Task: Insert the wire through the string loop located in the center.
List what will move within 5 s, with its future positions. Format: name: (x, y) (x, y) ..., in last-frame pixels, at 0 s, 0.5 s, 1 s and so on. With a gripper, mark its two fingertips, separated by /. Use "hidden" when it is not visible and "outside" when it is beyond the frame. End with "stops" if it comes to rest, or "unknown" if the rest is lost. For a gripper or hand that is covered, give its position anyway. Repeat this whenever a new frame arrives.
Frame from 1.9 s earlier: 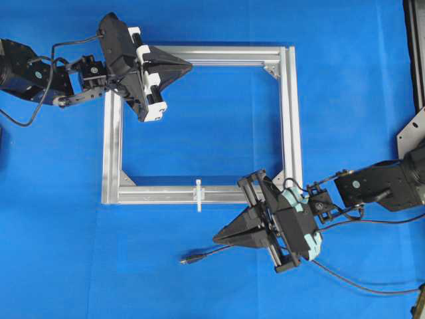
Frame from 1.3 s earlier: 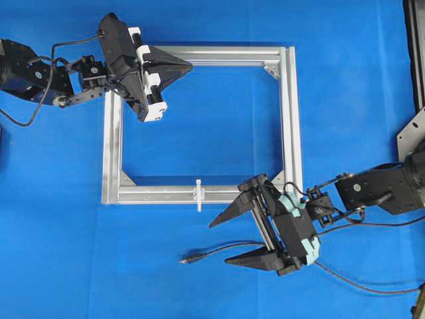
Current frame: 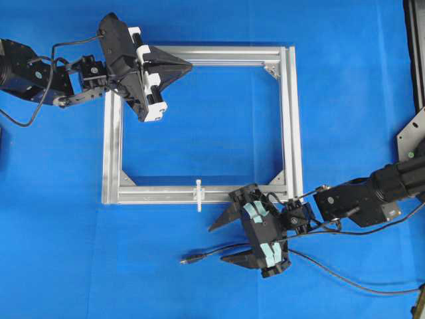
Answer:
black wire with plug: (301, 255) (301, 251) (300, 247) (299, 243) (299, 243) (299, 243) (299, 243) (301, 242) (316, 231) (321, 215) (317, 202)
robot's right gripper: (221, 263)/(212, 235) (213, 250)/(213, 249) (213, 250)/(212, 249) (212, 249)/(212, 248) (211, 249)/(211, 248) (211, 249)/(211, 248) (211, 249)/(211, 248) (212, 249)/(211, 248) (244, 235)/(244, 234) (257, 229)/(257, 227) (243, 193)/(243, 192)

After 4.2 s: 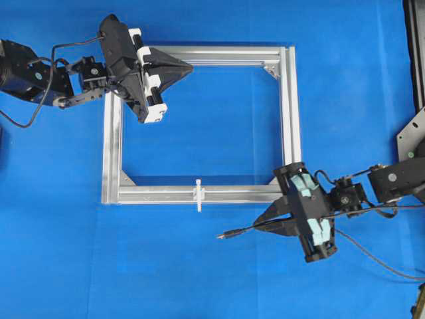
black wire with plug: (324, 225) (319, 209) (317, 201) (317, 201) (317, 201) (317, 201) (317, 201) (314, 202) (306, 207) (298, 212) (296, 213)
robot's right gripper: (256, 230)/(256, 229) (250, 212)/(250, 211) (243, 193)/(243, 192) (243, 193)/(243, 192) (243, 193)/(243, 192) (243, 194)/(243, 193) (244, 194)/(243, 193) (243, 194)/(242, 193) (223, 198)/(222, 197) (203, 201)/(203, 200) (203, 202)/(203, 201)

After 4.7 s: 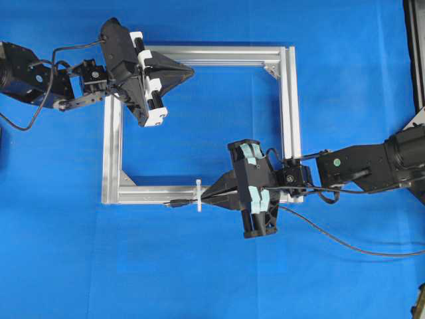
robot's left gripper: (190, 75)/(191, 78) (191, 89)/(191, 91) (183, 148)/(183, 151) (175, 191)/(174, 194) (173, 195)/(173, 198) (175, 179)/(167, 223) (177, 180)/(169, 223) (178, 181)/(171, 223) (178, 181)/(171, 223) (176, 197)/(174, 206) (176, 197)/(175, 204)

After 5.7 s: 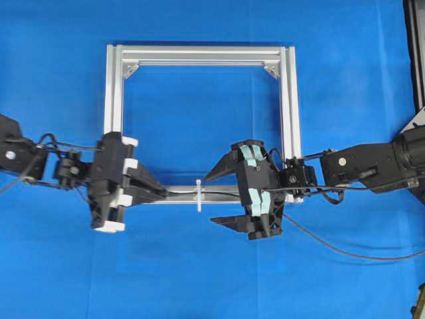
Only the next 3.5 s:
black wire with plug: (287, 217) (275, 222) (262, 227) (250, 232) stops
robot's left gripper: (160, 192)/(159, 199) (108, 191)/(107, 197) (73, 185)/(71, 191) (76, 170)/(66, 208) (78, 164)/(68, 204) (85, 164)/(73, 207) stops
robot's right gripper: (210, 224)/(205, 182) (213, 226)/(208, 184) (211, 227)/(206, 184) (211, 228)/(206, 185) (211, 228)/(206, 185) (216, 222)/(210, 176) stops

